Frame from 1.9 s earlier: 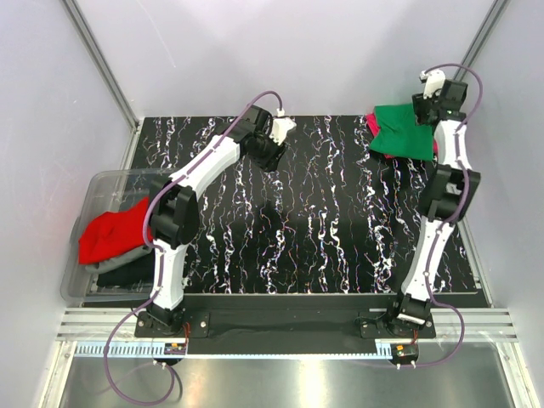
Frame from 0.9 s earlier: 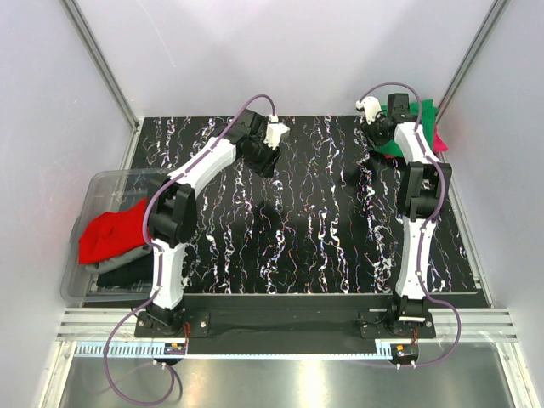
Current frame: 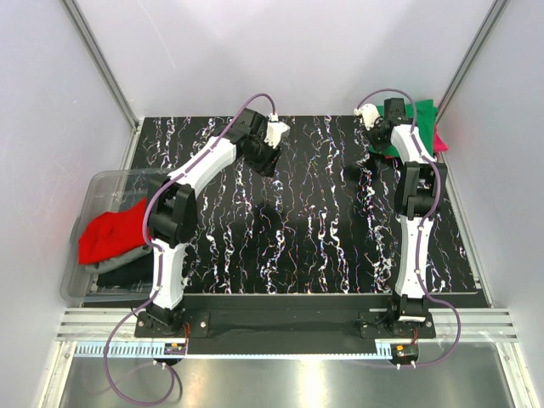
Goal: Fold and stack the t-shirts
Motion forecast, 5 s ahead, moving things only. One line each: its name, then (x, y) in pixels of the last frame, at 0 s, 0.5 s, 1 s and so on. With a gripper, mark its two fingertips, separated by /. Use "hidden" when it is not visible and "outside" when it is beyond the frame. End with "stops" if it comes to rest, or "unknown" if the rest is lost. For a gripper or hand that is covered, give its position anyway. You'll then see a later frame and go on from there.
green folded t-shirt: (405, 130) (405, 130) (405, 130) (405, 130) (405, 130) (405, 131) (406, 132) (408, 132) (412, 133) (413, 135) (403, 143)
pink folded t-shirt: (406, 134) (406, 134) (406, 134) (406, 134) (406, 134) (407, 135) (408, 136) (409, 136) (410, 137) (411, 138) (403, 145)
robot's right gripper: (374, 149)/(374, 149) (375, 153)/(378, 150) (376, 150)/(376, 150) (376, 153)/(380, 149) (378, 151)/(378, 151) (379, 151)/(379, 151) (382, 151)/(382, 151) (393, 151)/(393, 151) (400, 149)/(400, 149) (393, 161)/(393, 161) (366, 164)/(366, 164)

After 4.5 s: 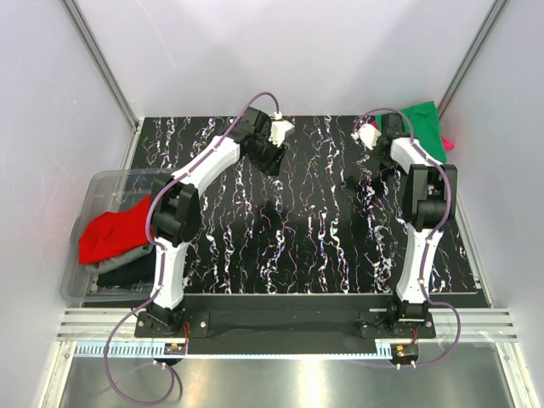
green folded t-shirt: (413, 135) (402, 143) (392, 149) (389, 150) (389, 150) (389, 150) (389, 149) (390, 147) (392, 142) (393, 145) (395, 145)
pink folded t-shirt: (411, 138) (402, 146) (396, 149) stops
robot's left gripper: (270, 168)/(278, 174) (270, 168)/(278, 174) (270, 168)/(279, 174) (270, 152)/(285, 159) (287, 171)/(300, 173) (286, 177)/(299, 180) (291, 179)/(304, 183) (291, 180)/(304, 185) (291, 180)/(304, 185) (292, 176)/(305, 182) (292, 175)/(305, 180)
robot's right gripper: (391, 162)/(391, 162) (365, 164)/(365, 164) (357, 161)/(363, 154) (423, 119)/(438, 119) (408, 138)/(425, 142) (407, 135)/(424, 139) (414, 131)/(417, 132) (410, 127)/(410, 127) (409, 113)/(409, 113) (407, 120)/(407, 120) (407, 121)/(407, 121)

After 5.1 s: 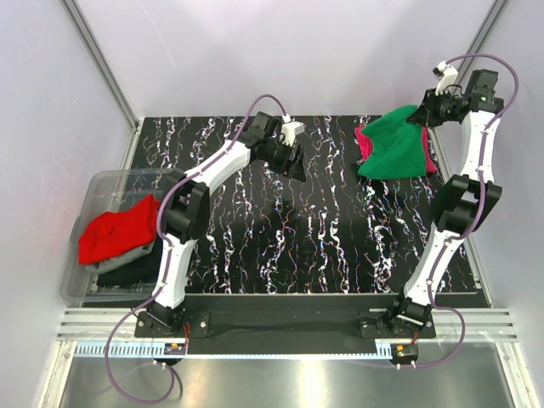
robot's left gripper: (293, 175)/(306, 180) (293, 177)/(306, 183) (293, 179)/(306, 185) (292, 177)/(305, 183) (283, 176)/(296, 182) (280, 175)/(293, 179) (278, 174)/(292, 178) (278, 174)/(292, 178) (278, 174)/(292, 178) (269, 171)/(284, 178) (259, 174)/(274, 181)
robot's right gripper: (407, 120)/(407, 120) (409, 115)/(409, 115) (423, 120)/(436, 117) (411, 106)/(420, 102) (361, 132)/(368, 128) (360, 134)/(365, 130) (365, 135)/(365, 135) (366, 125)/(366, 125) (365, 113)/(373, 107) (374, 91)/(394, 84) (434, 111)/(447, 113)

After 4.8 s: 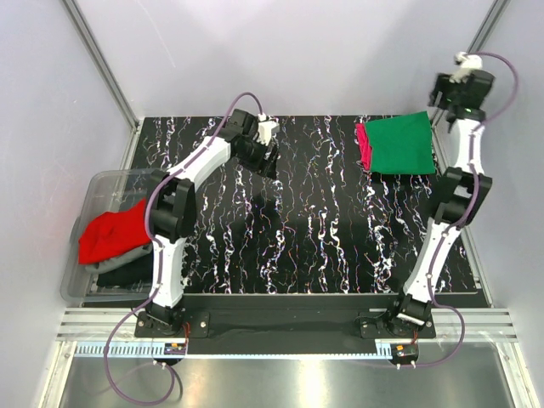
robot's left gripper: (260, 170)/(275, 178) (269, 179)/(284, 187) (271, 181)/(286, 189) (272, 181)/(286, 189) (272, 182)/(287, 190) (272, 185)/(287, 192) (275, 186)/(290, 194) (262, 175)/(277, 183) (254, 180)/(270, 188) stops
robot's right gripper: (429, 95)/(447, 95) (416, 118)/(426, 122) (418, 100)/(431, 102) (410, 105)/(419, 107) (405, 117)/(415, 120) (407, 126)/(419, 129) (405, 116)/(420, 117) (366, 112)/(381, 106) (350, 155)/(362, 152) (346, 164)/(361, 162) (351, 161)/(366, 158)

